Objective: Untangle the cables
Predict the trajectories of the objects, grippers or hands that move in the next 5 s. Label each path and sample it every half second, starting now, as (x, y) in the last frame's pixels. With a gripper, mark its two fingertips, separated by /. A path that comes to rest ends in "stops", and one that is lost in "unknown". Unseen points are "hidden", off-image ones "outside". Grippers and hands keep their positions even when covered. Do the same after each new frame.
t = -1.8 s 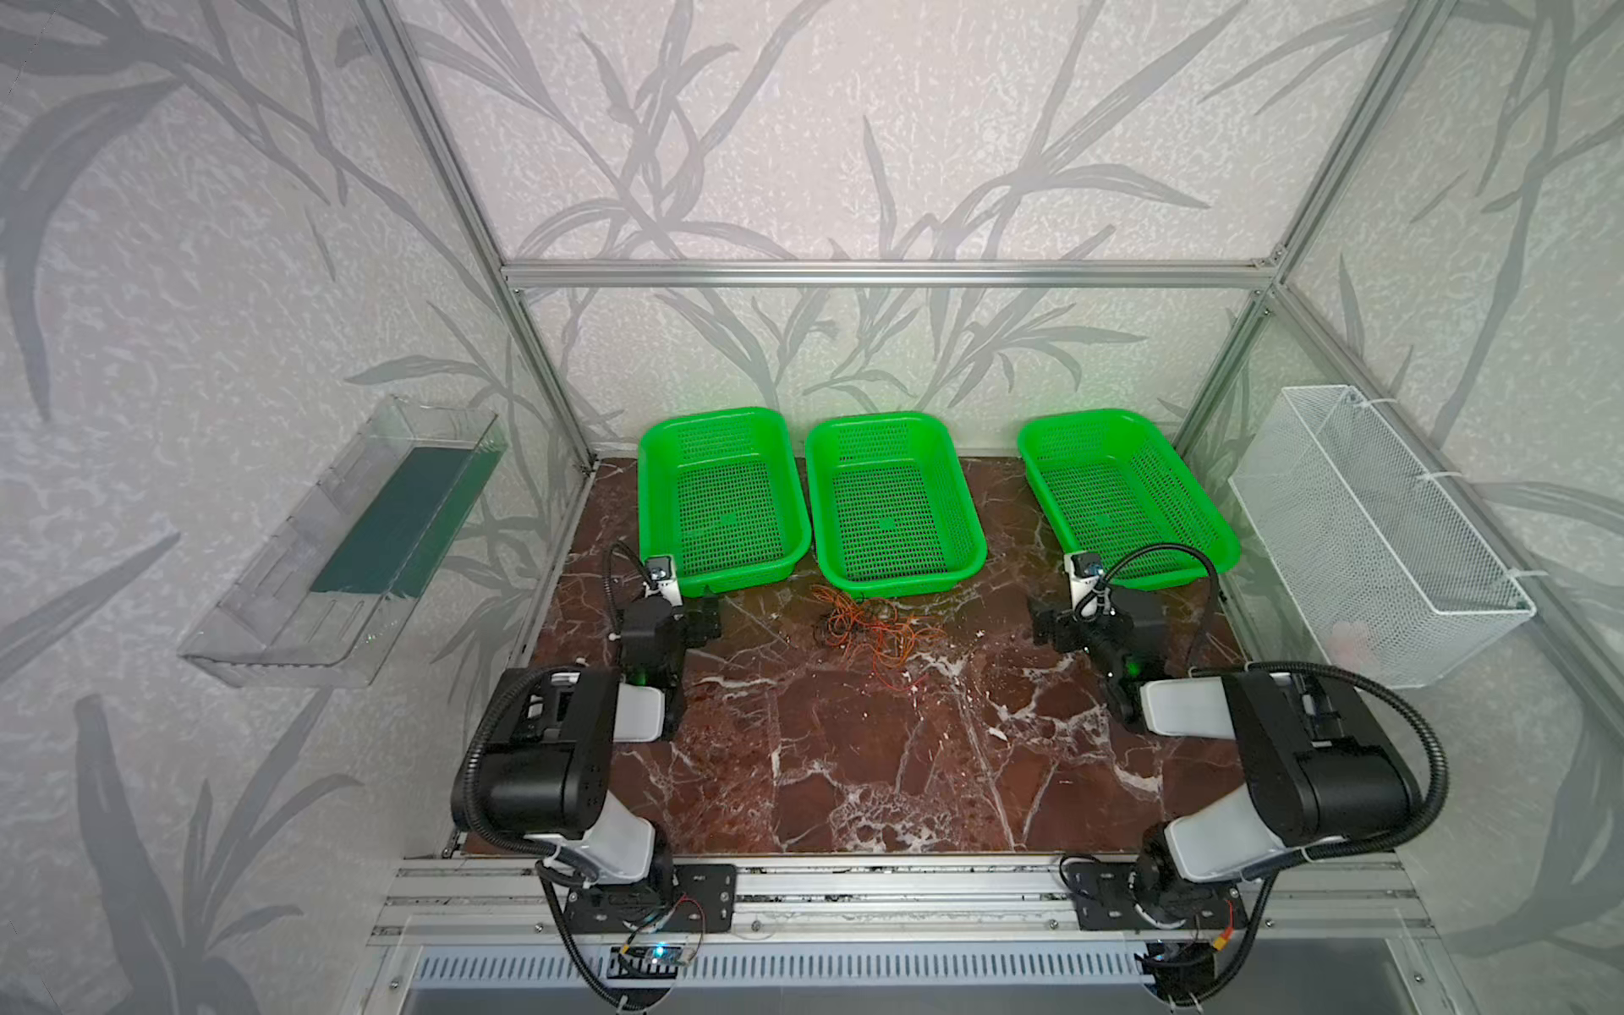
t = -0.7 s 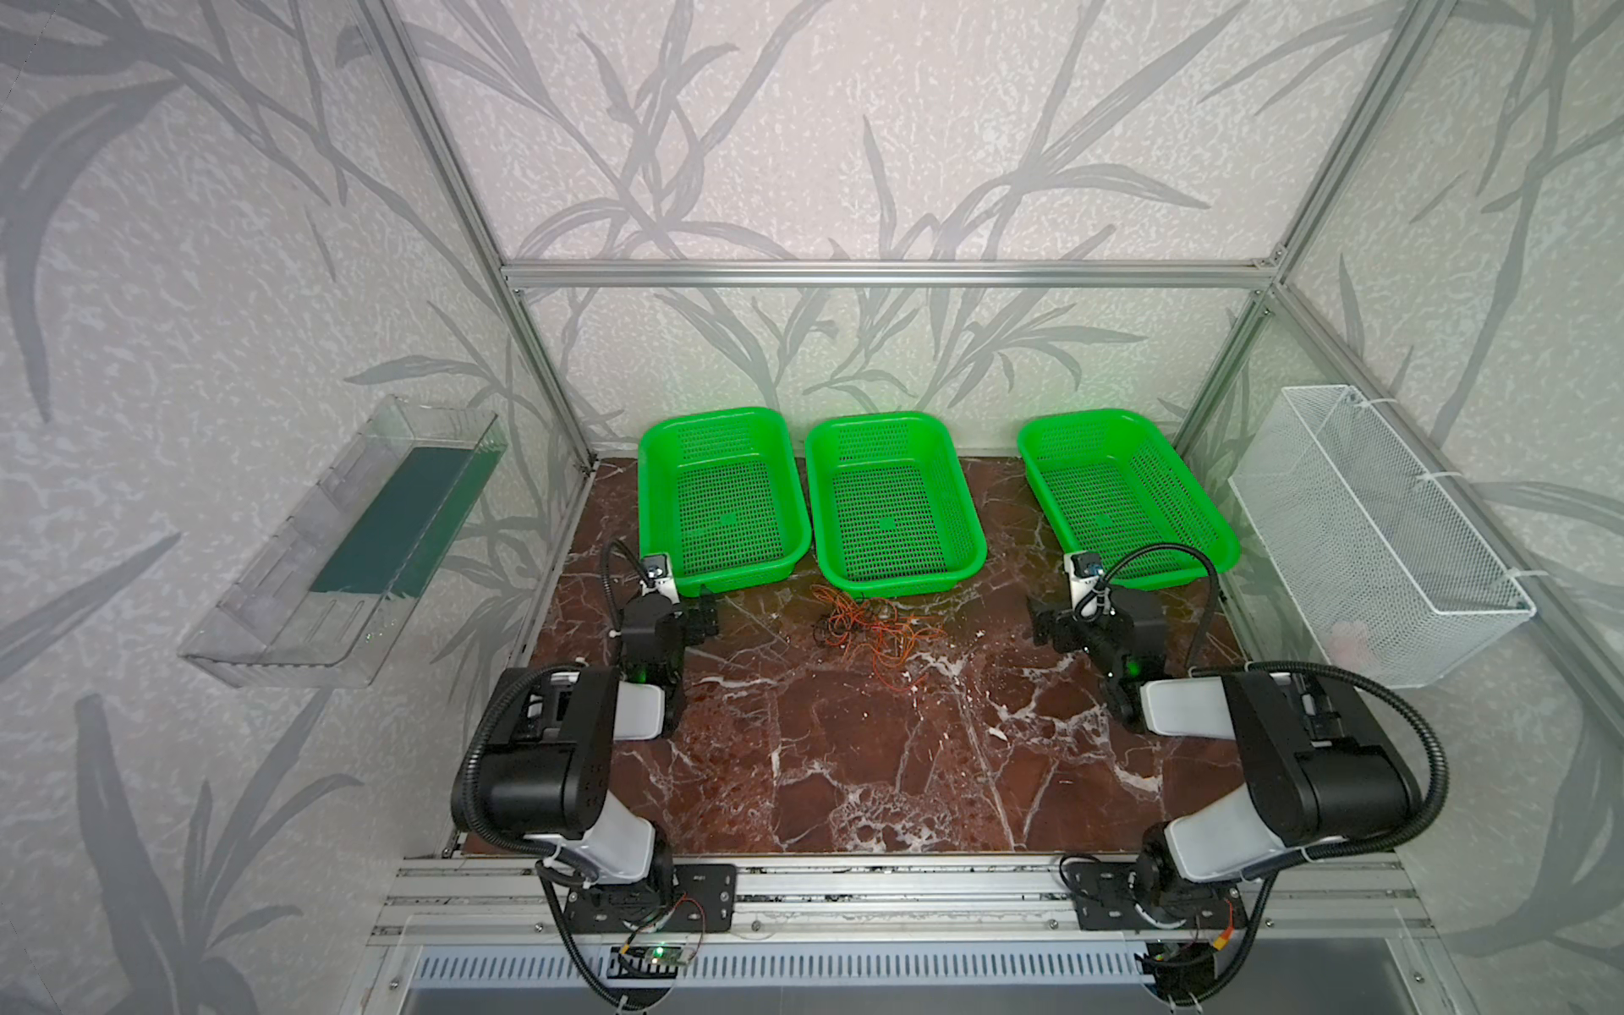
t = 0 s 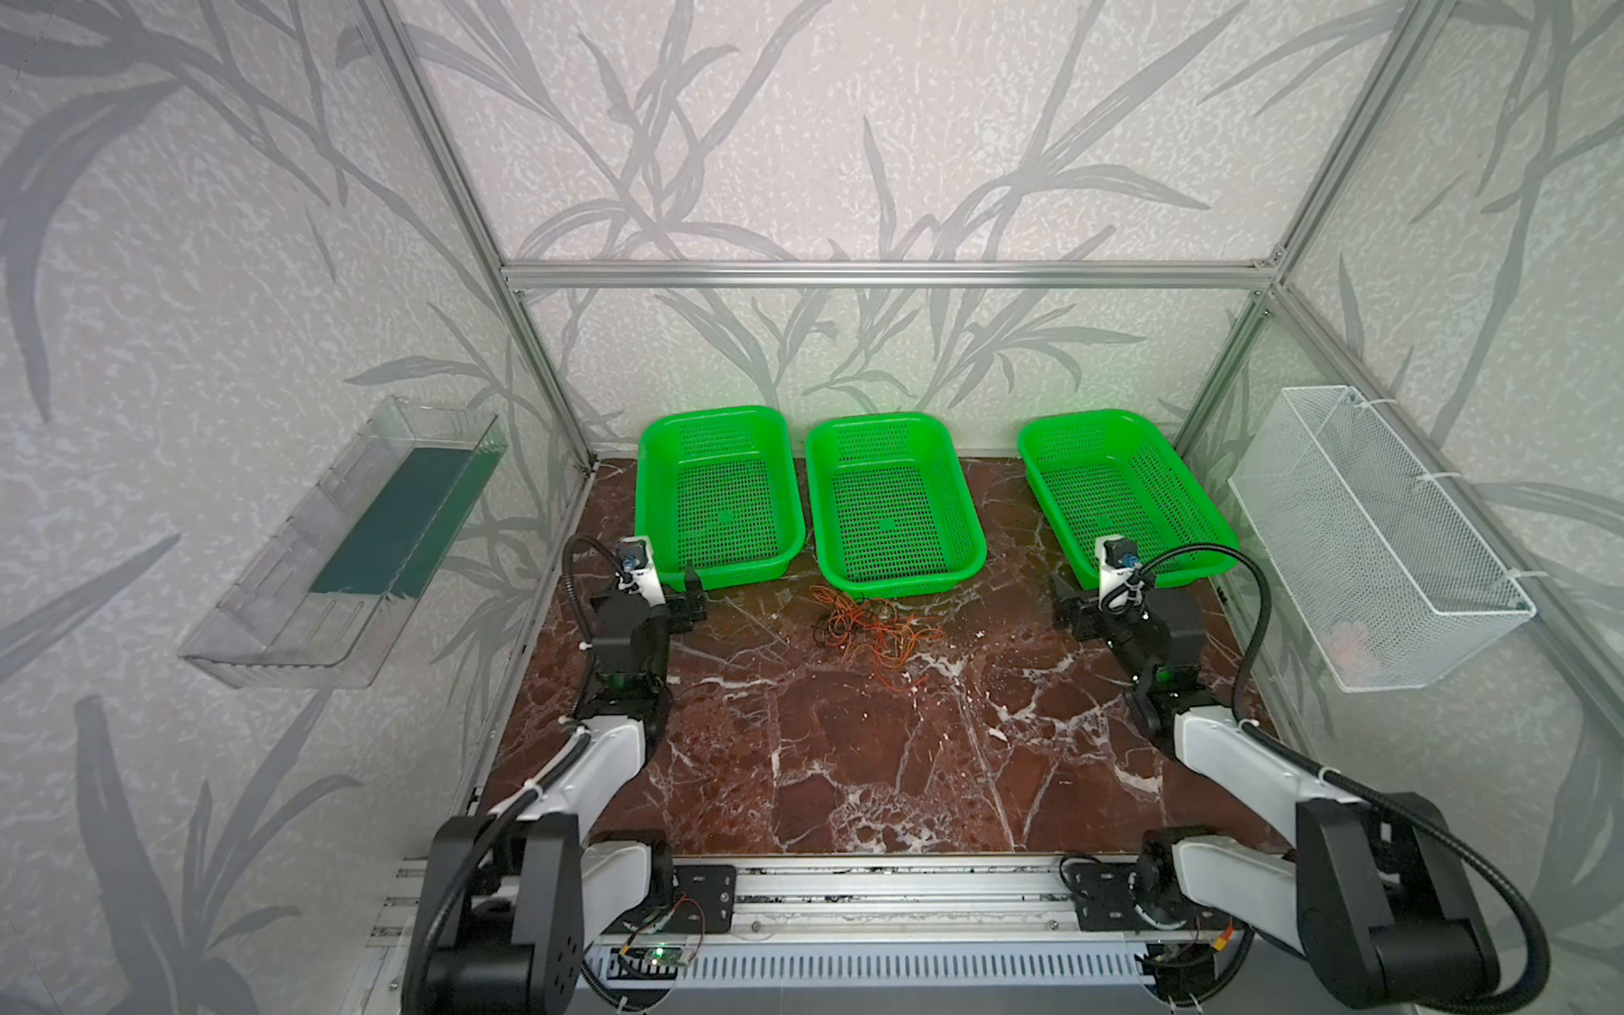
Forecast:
left gripper: (665, 573)/(695, 573) (766, 614)/(792, 617) (800, 627)/(819, 637) (820, 630)/(836, 645) (821, 625)/(838, 638) (824, 627)/(842, 639) (835, 629)/(855, 637) (859, 604)/(881, 610) (878, 587)/(897, 593) (891, 568)/(901, 571) (893, 558)/(898, 561)
right gripper: (1053, 586)/(1078, 579) (946, 660)/(967, 647) (924, 647)/(941, 634) (907, 636)/(921, 624) (901, 631)/(911, 621) (900, 622)/(905, 617) (894, 586)/(899, 581) (880, 570)/(885, 565) (871, 566)/(876, 561) (875, 553)/(883, 546) (888, 596)/(901, 584)

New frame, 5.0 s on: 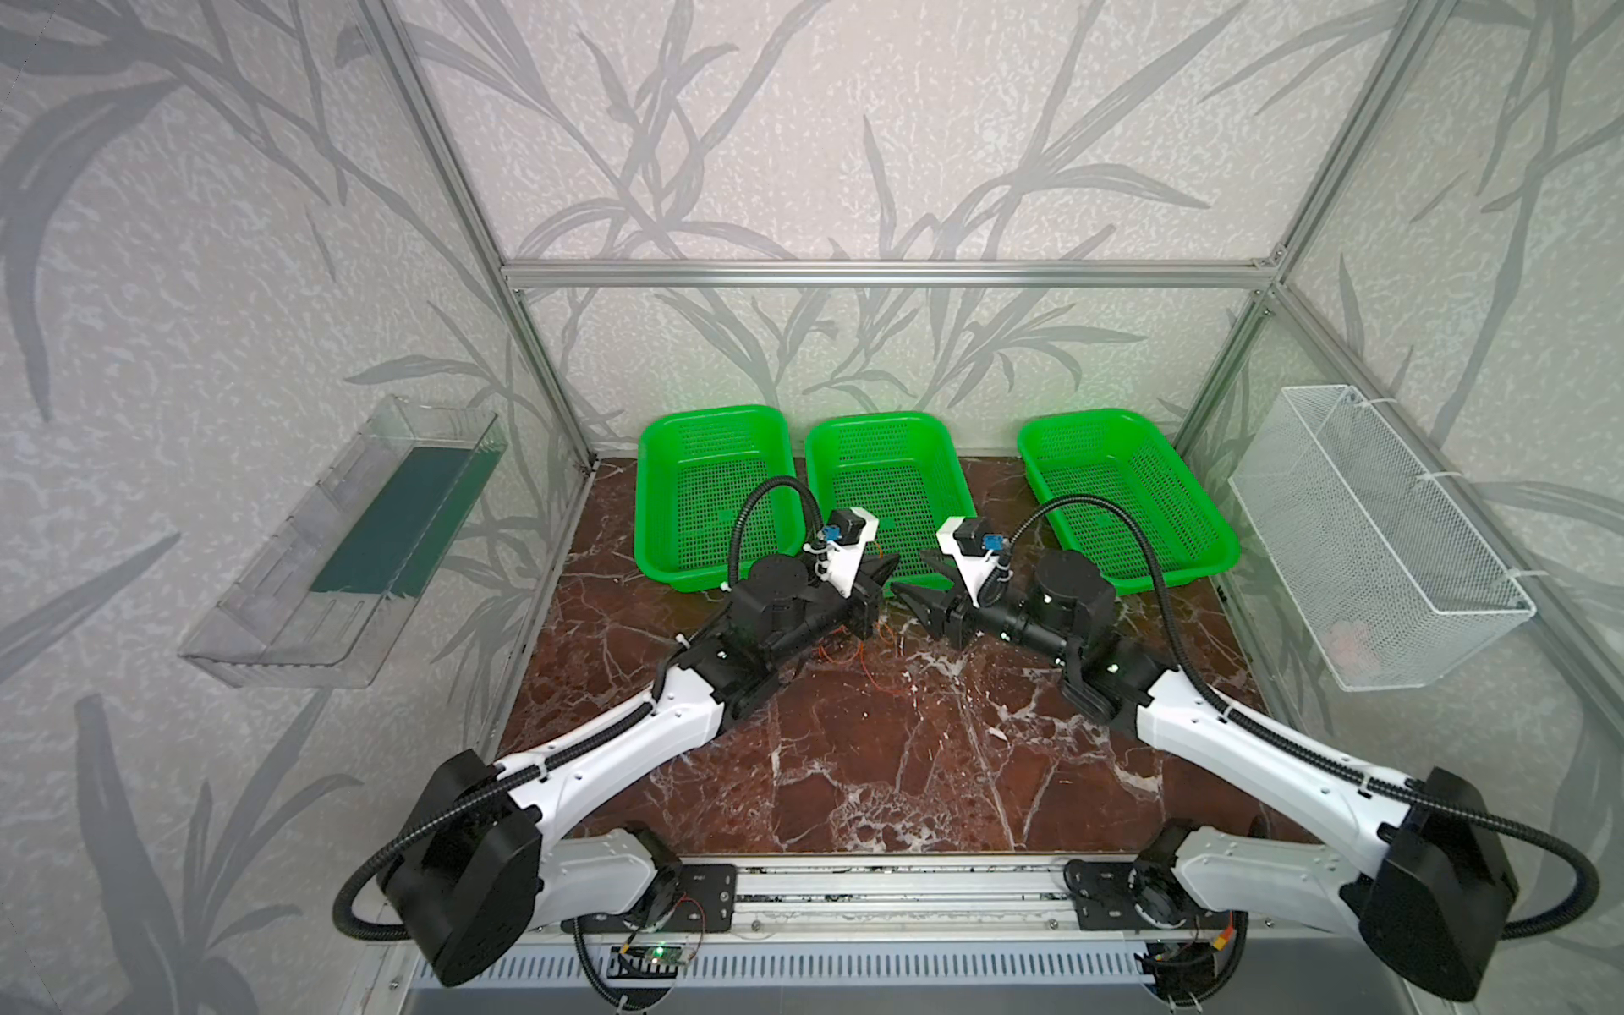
tangled bundle of orange, yellow and black cables: (868, 622) (860, 632) (865, 637) (870, 619) (878, 606) (888, 591) (909, 604) (929, 617) (940, 624) (937, 624) (929, 643)
left gripper: (893, 558)/(898, 561) (893, 538)/(898, 540) (903, 490)/(908, 492) (924, 442)/(926, 447) (926, 388)/(929, 393) (934, 317)/(936, 325) (875, 422)/(884, 429) (817, 526)/(831, 534) (809, 596)/(827, 603) (877, 613)/(897, 621) (902, 624)/(919, 632)
right gripper: (888, 596)/(901, 584) (873, 606)/(883, 596) (850, 604)/(863, 594) (850, 596)/(860, 589) (868, 606)/(875, 599) (888, 612)/(896, 606) (923, 622)/(931, 616) (958, 633)/(966, 626) (977, 637)/(985, 629) (971, 631)/(978, 623) (983, 646)/(991, 636)

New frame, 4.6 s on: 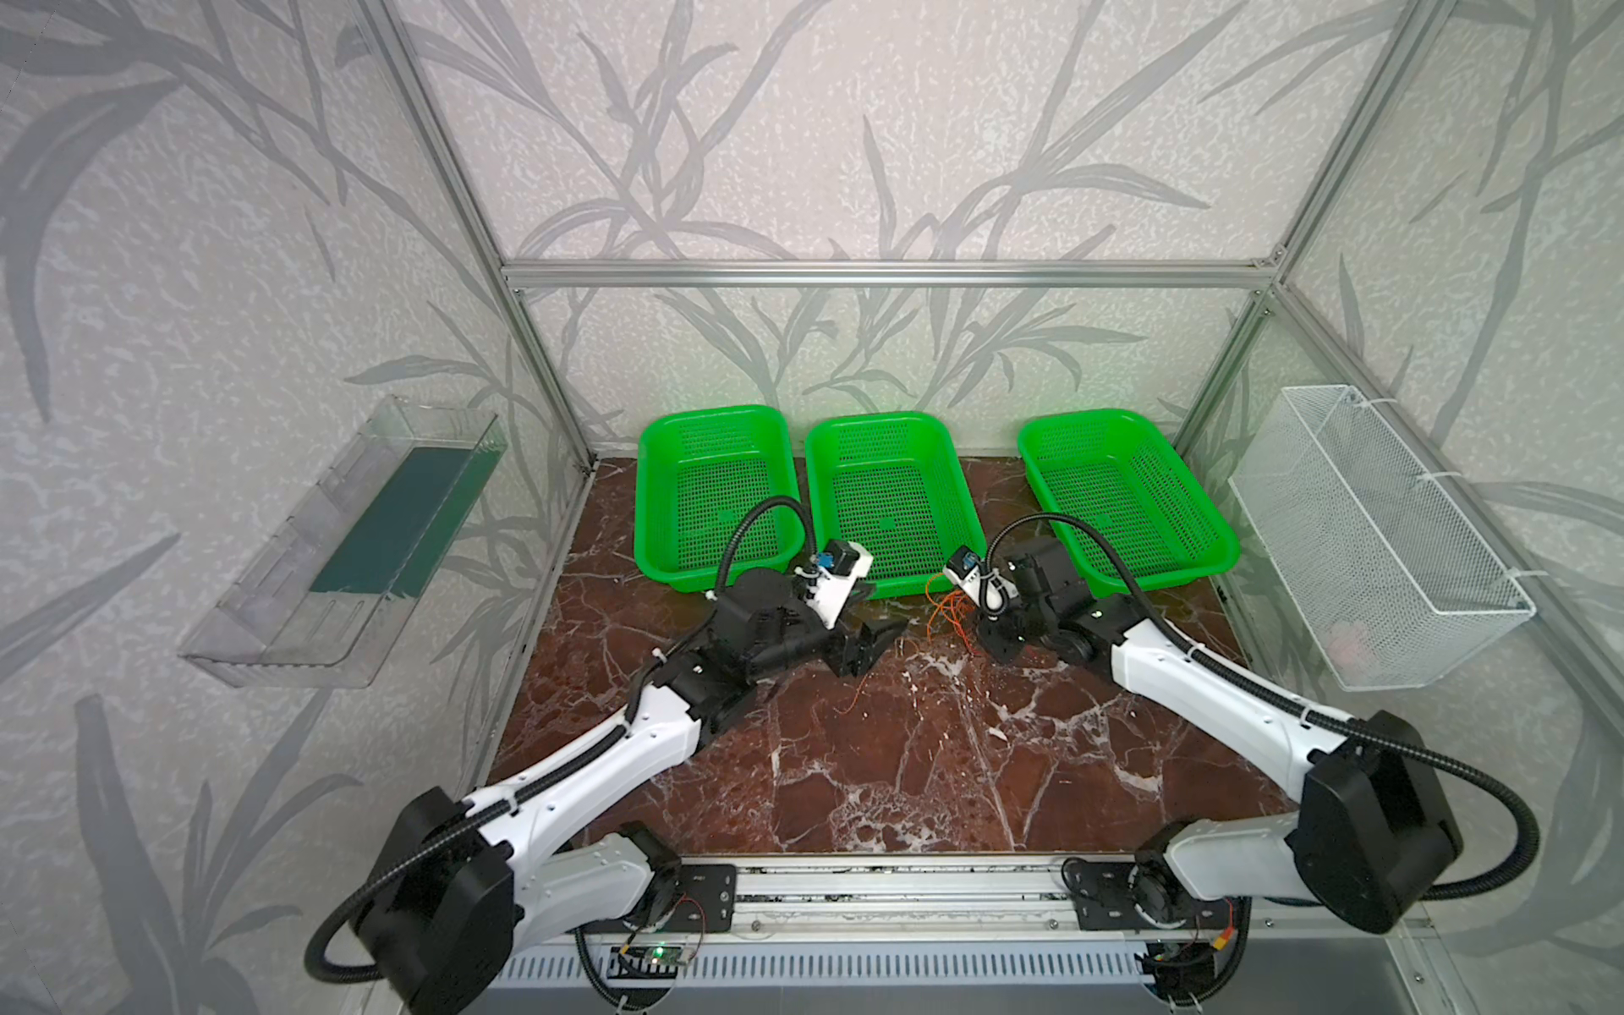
tangled bundle of orange, yellow and black cables: (936, 624) (928, 648) (919, 671) (903, 690) (921, 683) (924, 675) (930, 652) (936, 630) (939, 617) (926, 645) (914, 673)
left gripper: (891, 617)/(911, 624) (905, 626)/(921, 634) (920, 636)/(931, 644) (929, 645)/(936, 652) (934, 645)/(939, 652) (934, 642)/(939, 650) (911, 632)/(916, 640) (888, 622)/(894, 630) (873, 617)/(878, 624) (885, 629)/(890, 637) (896, 642)/(901, 650)
right gripper: (969, 629)/(977, 622) (986, 650)/(995, 639) (1002, 670)/(1012, 657) (982, 667)/(1000, 657) (934, 672)/(946, 662) (967, 667)/(974, 660) (993, 657)/(1001, 651) (1019, 647)/(1027, 642) (1032, 642)/(1040, 637) (991, 658)/(1001, 650) (949, 673)/(962, 662)

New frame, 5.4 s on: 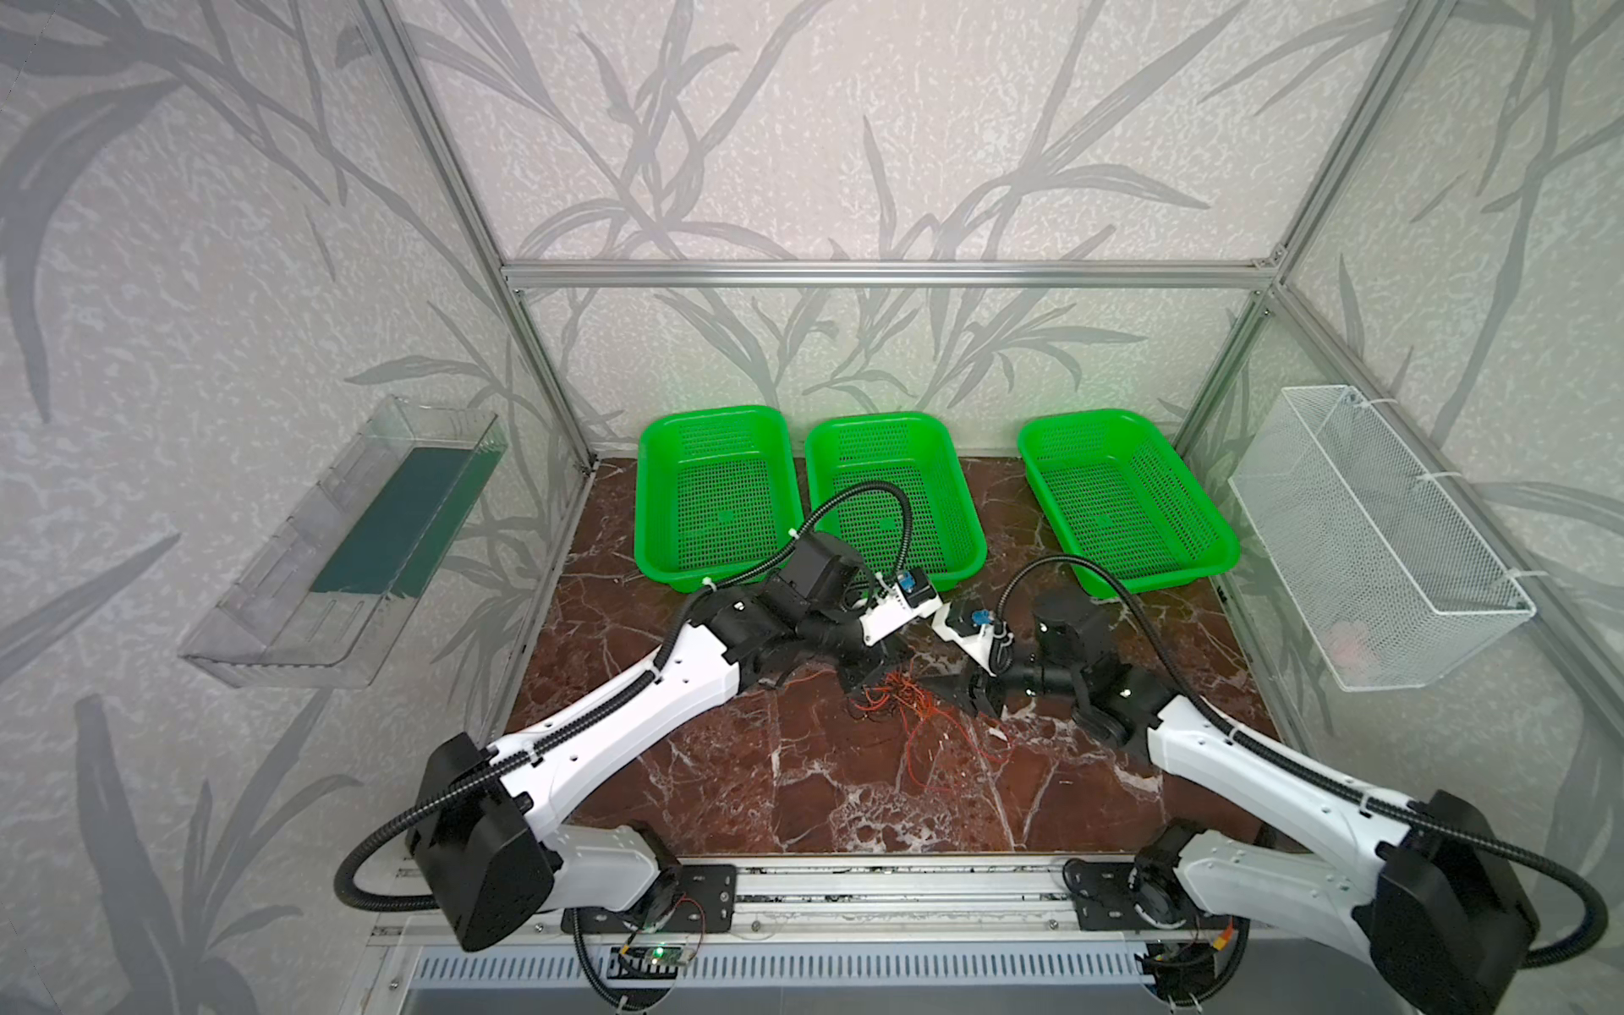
tangled bundle of orange, yellow and black cables: (903, 695) (904, 686) (905, 676) (909, 647) (919, 591) (929, 622) (908, 670) (919, 666) (930, 662) (939, 663) (944, 670)
left gripper: (906, 652)/(911, 660) (913, 633)/(918, 640) (919, 613)/(925, 621) (911, 594)/(916, 602) (878, 576)/(883, 584) (878, 609)/(886, 617) (881, 629)/(896, 639) (900, 621)/(914, 630) (920, 614)/(933, 620) (919, 624)/(930, 631) (888, 660)/(896, 672)
right gripper: (916, 685)/(931, 672) (908, 678)/(922, 668) (900, 671)/(914, 663) (911, 661)/(922, 654) (949, 645)/(957, 639) (962, 655)/(969, 650) (952, 667)/(964, 660) (957, 670)/(970, 662) (963, 673)/(976, 664) (954, 660)/(966, 650) (921, 624)/(931, 614)

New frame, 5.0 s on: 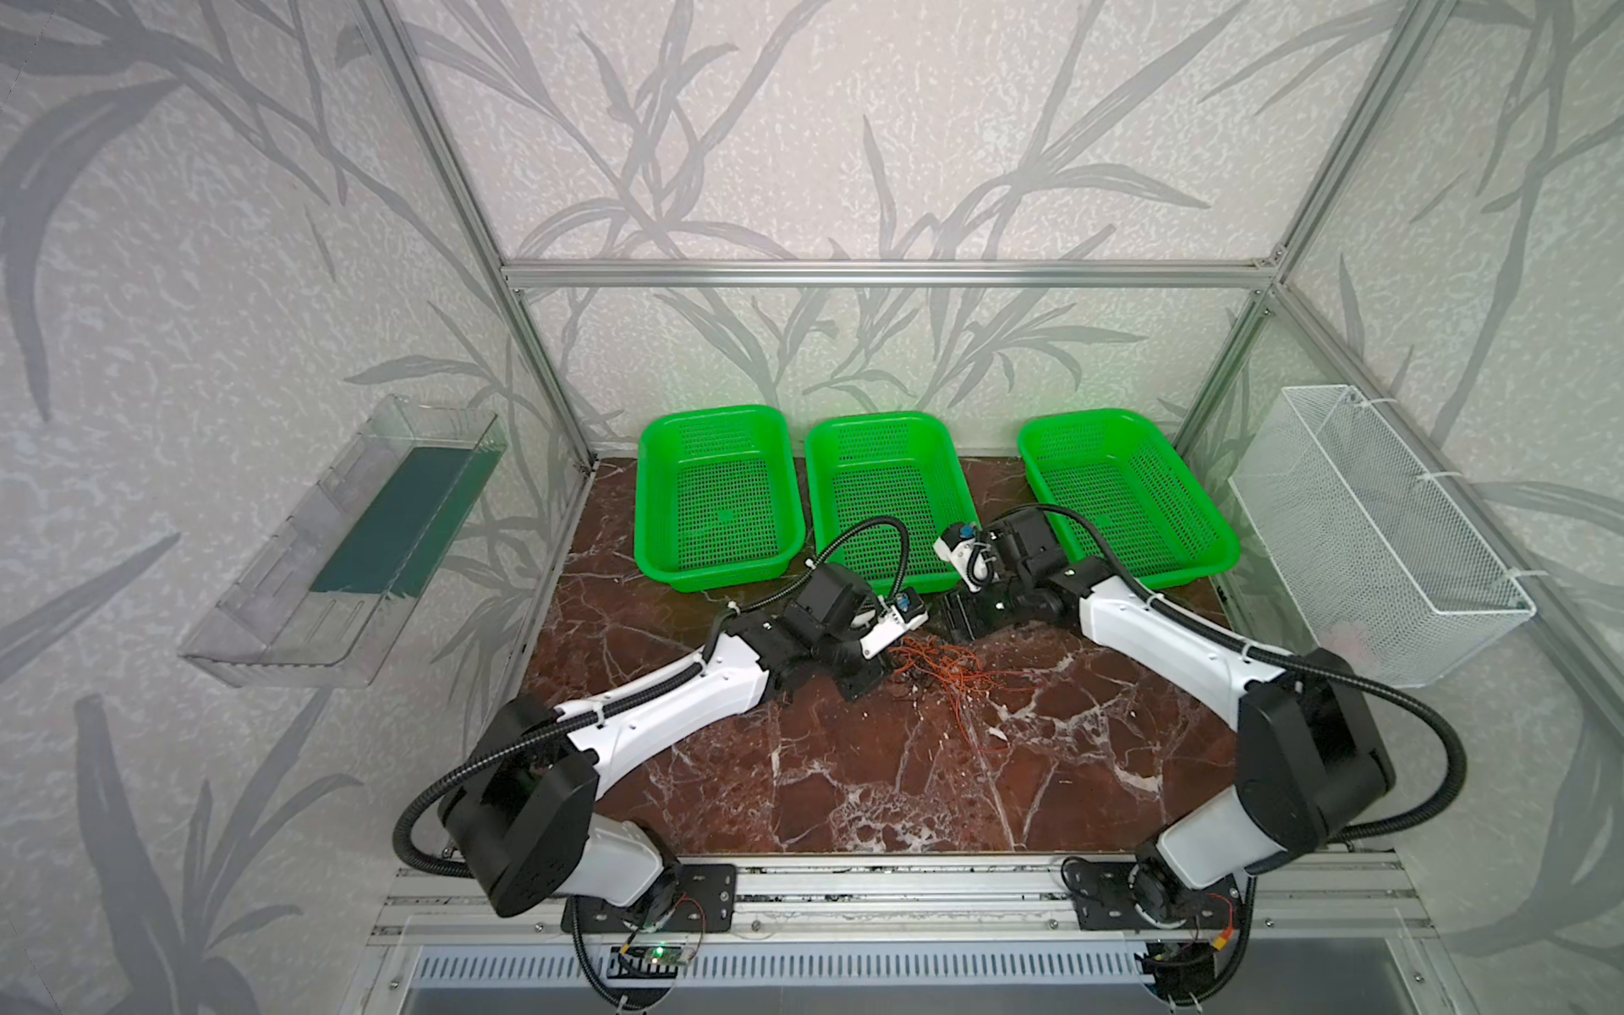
tangled bundle of orange, yellow and black cables: (944, 670) (950, 682) (957, 688) (965, 663) (973, 639) (966, 630) (955, 625) (949, 622) (946, 619) (949, 634) (950, 634)
left gripper: (888, 660)/(896, 672) (882, 668)/(890, 676) (870, 680)/(875, 685) (832, 662)/(837, 667) (794, 643)/(799, 648) (829, 635)/(837, 642) (882, 630)/(894, 639) (919, 627)/(934, 637) (903, 637)/(911, 657) (908, 642)/(908, 667) (914, 655)/(911, 679)
right gripper: (921, 624)/(931, 614) (909, 650)/(919, 644) (931, 647)/(939, 642) (964, 630)/(970, 625) (996, 612)/(1001, 607) (986, 607)/(991, 602) (966, 605)/(971, 600) (952, 604)/(957, 599) stops

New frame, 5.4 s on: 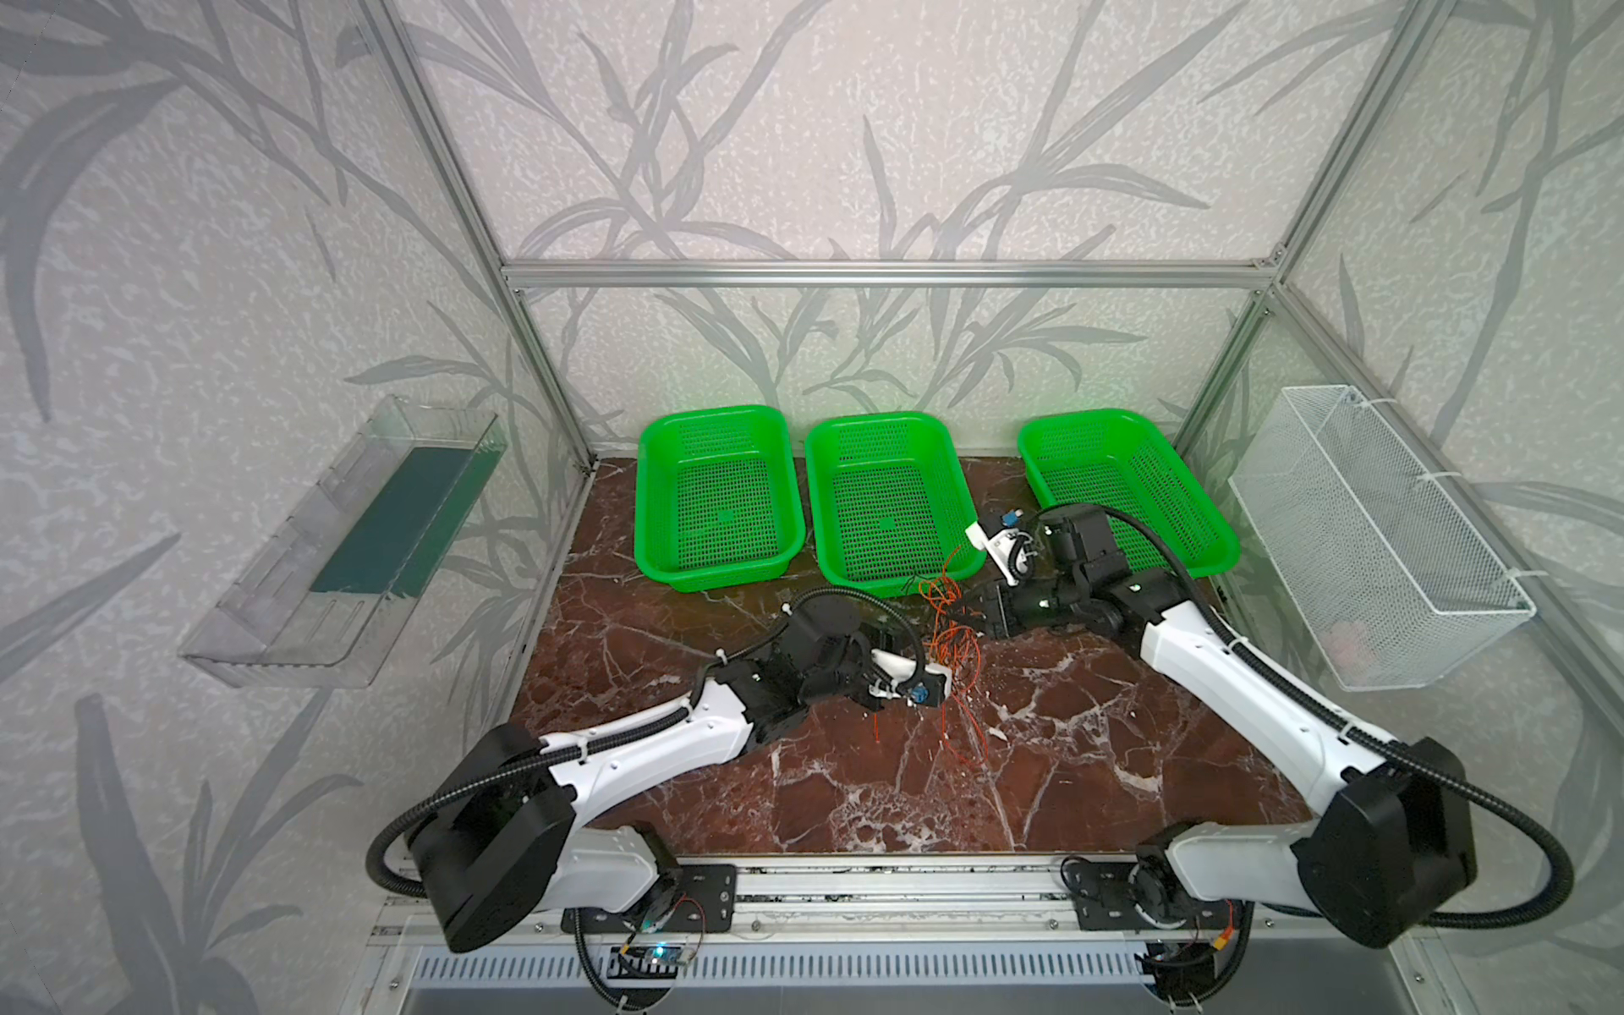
tangled bundle of orange, yellow and black cables: (952, 634) (952, 637) (954, 665) (949, 663) (938, 662) (915, 658) (907, 661) (907, 667) (917, 660) (954, 654) (992, 667)
left gripper: (919, 665)/(913, 688) (926, 667)/(924, 680) (906, 670)/(906, 678) (886, 685)/(888, 693) (872, 687)/(876, 696) (882, 638)/(896, 651) (894, 624)/(907, 634) (897, 629)/(906, 638) (876, 638)/(881, 645) (815, 637)/(820, 642) (774, 627)/(779, 632)
right gripper: (946, 609)/(952, 604) (952, 609)/(957, 604) (964, 619)/(969, 614) (970, 621)/(975, 615) (971, 619)/(976, 614) (952, 609)/(957, 604) (940, 615)/(946, 610) (936, 620)/(941, 614) (952, 615)/(957, 610) (1001, 612)/(1006, 607) (1033, 624)/(1038, 619)

